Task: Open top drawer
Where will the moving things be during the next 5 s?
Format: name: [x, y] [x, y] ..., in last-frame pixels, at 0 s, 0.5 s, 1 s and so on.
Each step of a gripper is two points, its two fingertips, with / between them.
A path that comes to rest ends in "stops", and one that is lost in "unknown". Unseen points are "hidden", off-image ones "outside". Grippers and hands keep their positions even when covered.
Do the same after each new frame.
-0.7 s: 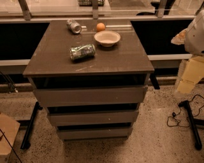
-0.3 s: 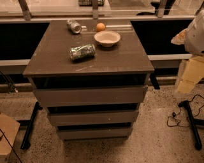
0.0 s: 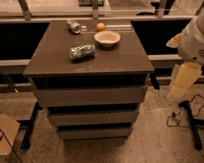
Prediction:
robot gripper with yellow fingers: [167, 45]/[171, 100] [149, 54]/[150, 106] [142, 61]/[142, 112] [140, 69]/[139, 117] [135, 78]/[135, 123] [132, 80]/[131, 120] [129, 82]/[128, 116] [128, 83]/[126, 110] [126, 84]/[124, 103] [126, 85]/[123, 98] [125, 86]/[124, 103]

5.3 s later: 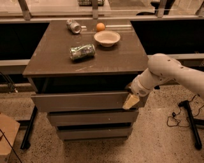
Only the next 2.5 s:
gray wooden drawer: [91, 94] [91, 95] [90, 97] [90, 100] [90, 105] [90, 108]
robot gripper with yellow fingers: [125, 88]/[125, 108] [125, 89]/[128, 116] [126, 94]/[129, 117] [128, 102]/[131, 117] [131, 108]/[133, 121] [133, 111]/[135, 123]

